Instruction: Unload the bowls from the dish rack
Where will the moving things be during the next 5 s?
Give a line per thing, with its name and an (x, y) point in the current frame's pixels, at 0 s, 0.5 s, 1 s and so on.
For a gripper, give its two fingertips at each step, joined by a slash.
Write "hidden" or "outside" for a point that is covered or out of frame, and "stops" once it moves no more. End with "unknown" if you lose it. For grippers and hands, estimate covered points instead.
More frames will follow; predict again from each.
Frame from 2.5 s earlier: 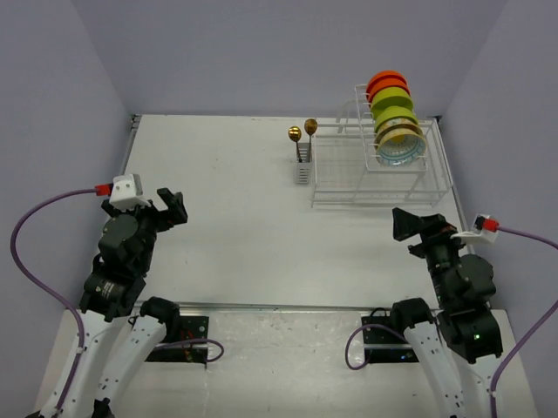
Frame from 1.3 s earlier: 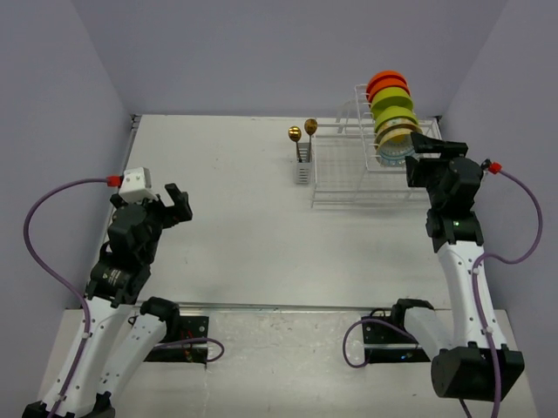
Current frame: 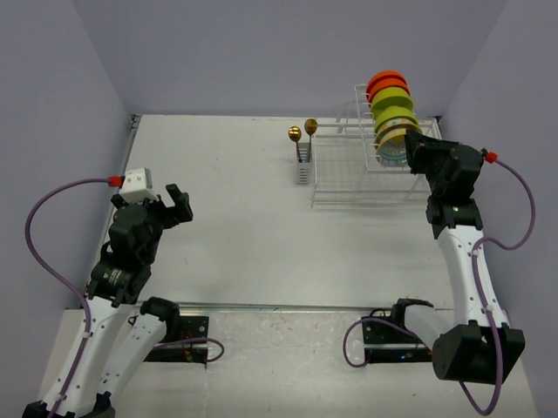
yellow and blue patterned bowl: (401, 146) (400, 146) (400, 144) (400, 142) (401, 139) (402, 139) (398, 139) (324, 127) (272, 198) hidden (262, 221)
robot's left gripper: (151, 199)/(186, 194) (150, 199)/(184, 193) (149, 199)/(184, 193) (148, 199)/(183, 193) (148, 199)/(183, 193) (148, 199)/(183, 193) (148, 199)/(183, 193) (146, 200)/(181, 193) (133, 203)/(168, 192) stops
robot's right gripper: (409, 131)/(408, 135) (409, 132)/(409, 133) (410, 134)/(409, 135) (411, 133)/(410, 134) (414, 132)/(414, 133) (412, 135)/(412, 136) (416, 135)/(415, 136) (340, 122)/(341, 123) (260, 193)/(261, 193) (245, 221)/(246, 221) (236, 218)/(254, 207)

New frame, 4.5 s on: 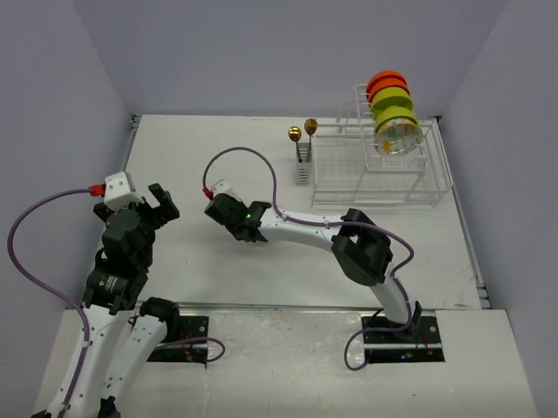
white bowl with orange flowers: (398, 137) (398, 137) (398, 137) (398, 137) (398, 137) (398, 137) (399, 134) (400, 131) (400, 130) (404, 128) (390, 125)
robot's left gripper: (132, 204)/(166, 192) (132, 204)/(167, 192) (143, 202)/(178, 193) (146, 201)/(181, 193) stops
robot's right gripper: (245, 224)/(245, 223) (236, 213)/(255, 202) (401, 116)/(412, 140) (394, 126)/(394, 151) (396, 124)/(395, 145) (401, 123)/(399, 138) (408, 120)/(404, 133) (407, 117)/(406, 121) (406, 122)/(406, 123) (409, 124)/(408, 125) (418, 123)/(417, 124)

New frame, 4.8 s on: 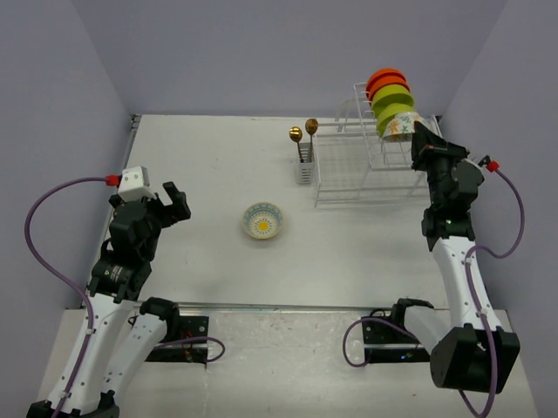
white bowl with orange flowers: (405, 127) (366, 122) (292, 195) (278, 217) (277, 216) (268, 207) (264, 209) (263, 210) (262, 212) (262, 214) (266, 218)
robot's left gripper: (149, 200)/(183, 193) (150, 200)/(184, 193) (173, 154)/(206, 154) (252, 192)/(275, 199) (261, 199)/(270, 202) (259, 198)/(259, 198) (245, 201)/(245, 201) (247, 204)/(247, 204) (246, 208)/(246, 208) stops
robot's right gripper: (417, 123)/(416, 123) (392, 108)/(392, 109) (280, 221)/(280, 220) (285, 242)/(285, 241) (286, 236)/(286, 235) (278, 234)/(277, 221) (299, 214)/(324, 185) (317, 219)/(345, 196) (315, 226)/(342, 202) (315, 233)/(340, 207) (312, 237)/(335, 211)

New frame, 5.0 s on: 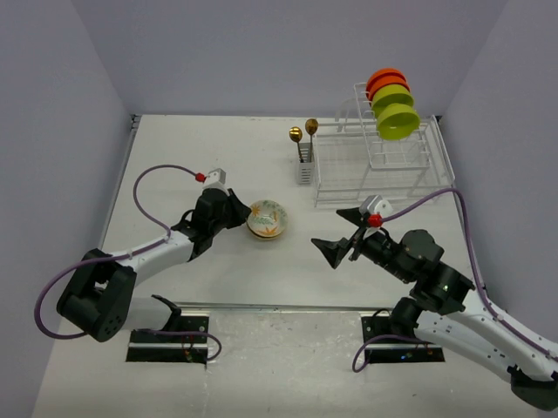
lime green bowl: (398, 121) (398, 121) (398, 121) (398, 121) (398, 121) (397, 121) (397, 121) (397, 117) (394, 110) (306, 141) (274, 215)
robot's left gripper: (246, 210)/(250, 209) (228, 206)/(253, 199) (170, 182)/(205, 172) (149, 210)/(184, 201) (153, 206)/(188, 198) (156, 206)/(190, 198) (159, 205)/(193, 199) (159, 205)/(194, 200) (158, 205)/(193, 199) (159, 139)/(196, 135) (241, 170)/(269, 177)
robot's right gripper: (312, 238)/(335, 211) (316, 223)/(344, 203) (396, 120)/(414, 138) (408, 111)/(407, 129) (411, 106)/(408, 121) (398, 106)/(396, 115) (399, 109)/(399, 110) (401, 109)/(401, 110) (405, 101)/(405, 101) (293, 161)/(293, 160) (272, 243)/(273, 242)

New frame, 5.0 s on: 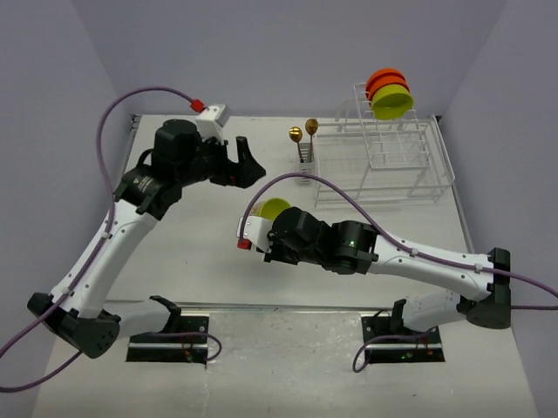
lime green bowl: (275, 215) (272, 214) (267, 214) (217, 165) (215, 169) (215, 179) stops
robot's left gripper: (237, 165)/(264, 171) (250, 192)/(269, 200) (256, 202)/(256, 202) (204, 167)/(204, 167) (200, 175)/(200, 175) (196, 189)/(202, 184) (170, 170)/(193, 151) (147, 197)/(180, 190) (151, 204)/(184, 199) stops
robot's right gripper: (272, 242)/(272, 241) (274, 241)/(274, 239) (268, 235)/(268, 233) (279, 223)/(298, 191) (333, 200)/(365, 187) (336, 203)/(368, 196) (369, 151)/(395, 158) (408, 102)/(406, 124) (405, 86)/(400, 105) (396, 86)/(393, 95) (391, 86)/(390, 88)

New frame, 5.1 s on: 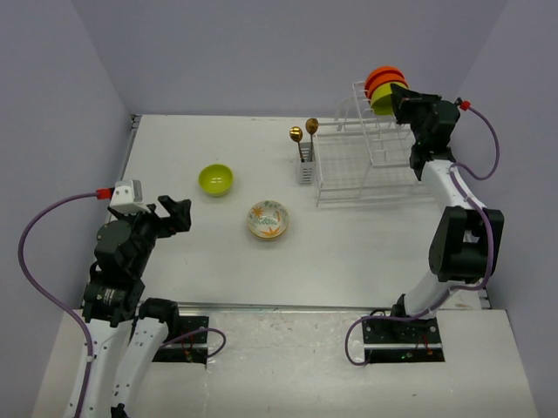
lime green bowl: (391, 98) (391, 99) (394, 91) (387, 93) (333, 130) (266, 219) (263, 227) (257, 217) (244, 198) (212, 154) (210, 172)
robot's left gripper: (156, 203)/(188, 200) (155, 203)/(187, 200) (154, 203)/(187, 200) (153, 203)/(186, 199) (142, 164)/(178, 159) (221, 158)/(245, 165) (239, 192)/(264, 201) (247, 208)/(248, 208) (232, 195)/(233, 196) (199, 159)/(200, 159) (197, 176)/(197, 176)
robot's right gripper: (391, 86)/(391, 87) (392, 90)/(392, 90) (398, 82)/(398, 82) (401, 80)/(401, 80) (310, 145)/(311, 145) (266, 261)/(265, 261) (270, 251)/(270, 251) (264, 236)/(264, 236) (267, 231)/(270, 195) (345, 208)/(378, 185) (349, 228)/(377, 206)

